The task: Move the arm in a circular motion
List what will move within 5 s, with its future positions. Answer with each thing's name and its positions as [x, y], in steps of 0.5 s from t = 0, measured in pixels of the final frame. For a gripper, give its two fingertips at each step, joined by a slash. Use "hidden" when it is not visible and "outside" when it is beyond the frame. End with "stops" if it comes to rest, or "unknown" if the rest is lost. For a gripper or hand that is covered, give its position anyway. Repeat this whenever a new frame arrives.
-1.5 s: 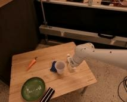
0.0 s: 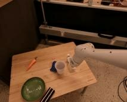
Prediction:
robot's right gripper: [69, 67]/[70, 66] [69, 67]/[70, 66] [72, 60]/[73, 59] [68, 43]/[68, 42] [59, 42]/[60, 41] [51, 50]/[52, 48] [43, 62]/[43, 60] [46, 78]/[46, 77] [61, 81]/[62, 79] [76, 70]/[77, 69] [78, 54]/[79, 53]

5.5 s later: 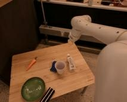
robot's right gripper: [68, 44]/[68, 43] [53, 45]/[54, 44] [43, 53]/[43, 52] [44, 70]/[44, 69] [57, 79]/[57, 78] [71, 72]/[72, 71] [76, 59]/[77, 58] [71, 45]/[72, 44] [61, 42]/[62, 41] [53, 49]/[54, 48] [49, 60]/[50, 59]

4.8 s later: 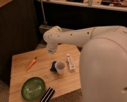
robot's right gripper: [51, 55]/[51, 54] [51, 69]/[51, 68] [60, 77]/[60, 76] [70, 68]/[71, 67] [74, 53]/[74, 53] [67, 40]/[68, 39] [59, 37]/[59, 36] [52, 45]/[52, 44] [48, 59]/[48, 57] [54, 76]/[54, 75] [65, 77]/[66, 76]

